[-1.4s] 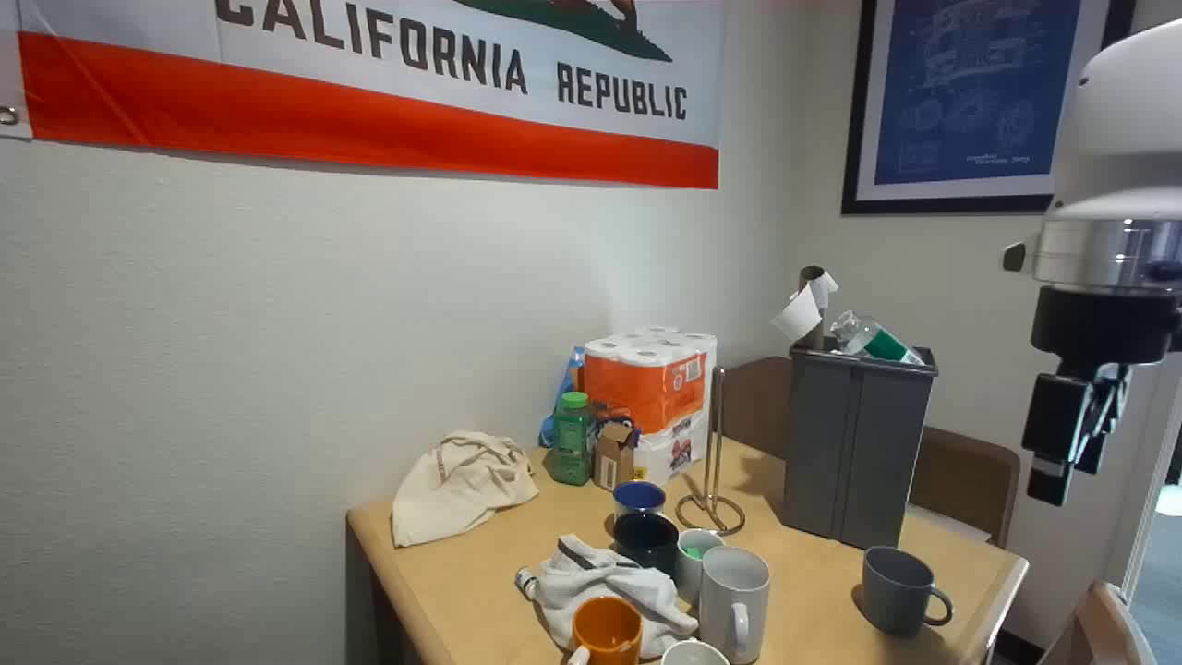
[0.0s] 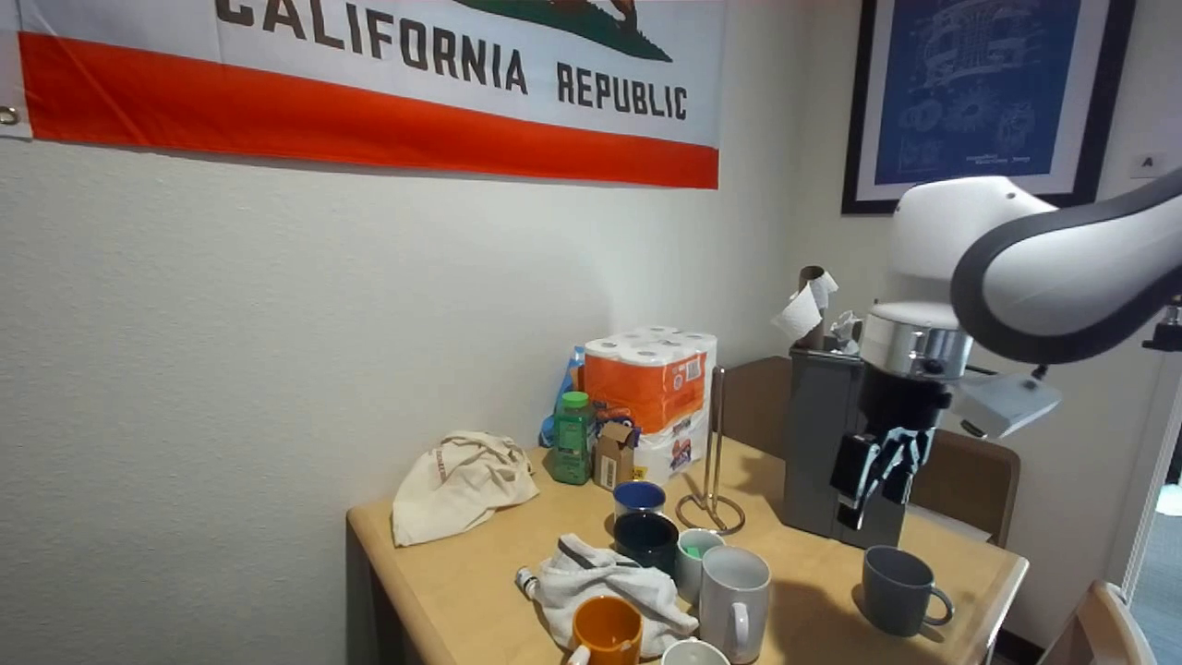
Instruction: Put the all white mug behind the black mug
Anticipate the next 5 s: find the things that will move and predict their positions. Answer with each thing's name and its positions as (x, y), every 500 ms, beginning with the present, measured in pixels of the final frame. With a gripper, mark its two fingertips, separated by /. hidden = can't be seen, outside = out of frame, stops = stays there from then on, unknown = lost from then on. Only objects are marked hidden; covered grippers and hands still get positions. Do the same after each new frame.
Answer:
tall all-white mug: (735, 604) (735, 604) (735, 604) (735, 604) (735, 604) (743, 615) (734, 608) (696, 564) (658, 520) (625, 501) (591, 482)
gripper: (889, 499)/(849, 522) (804, 520)/(762, 545) (783, 546)/(740, 572) (786, 565)/(743, 591) (777, 586)/(750, 602) (766, 593)/(760, 596) (759, 589)/(753, 591) (725, 529)/(718, 531) (686, 495)/(679, 496) (642, 468)/(634, 468) (613, 454)/(606, 454)

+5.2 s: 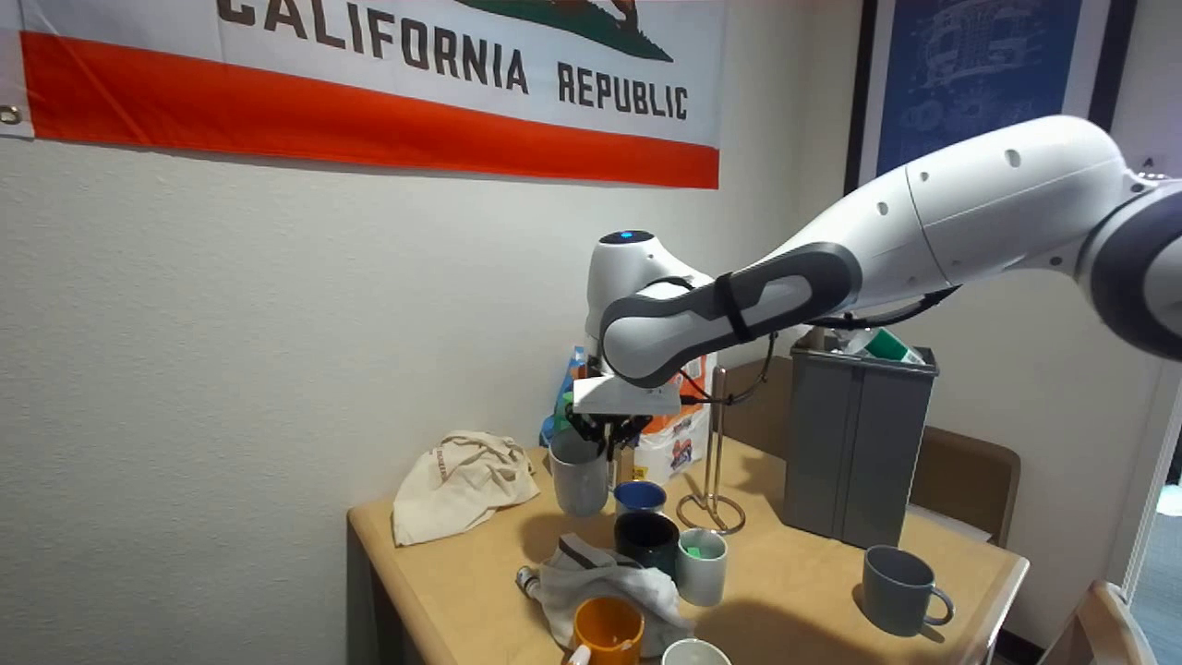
tall all-white mug: (578, 475) (576, 490) (576, 504) (577, 516) stops
gripper: (608, 458)/(601, 457) (604, 477)/(597, 477) (603, 492)/(596, 491) (603, 507)/(597, 506) (609, 503)/(586, 500) (620, 480)/(570, 474) (622, 427)/(564, 428) (648, 375)/(586, 378) (691, 370)/(625, 377) (750, 400)/(680, 413) (821, 438)/(747, 451)

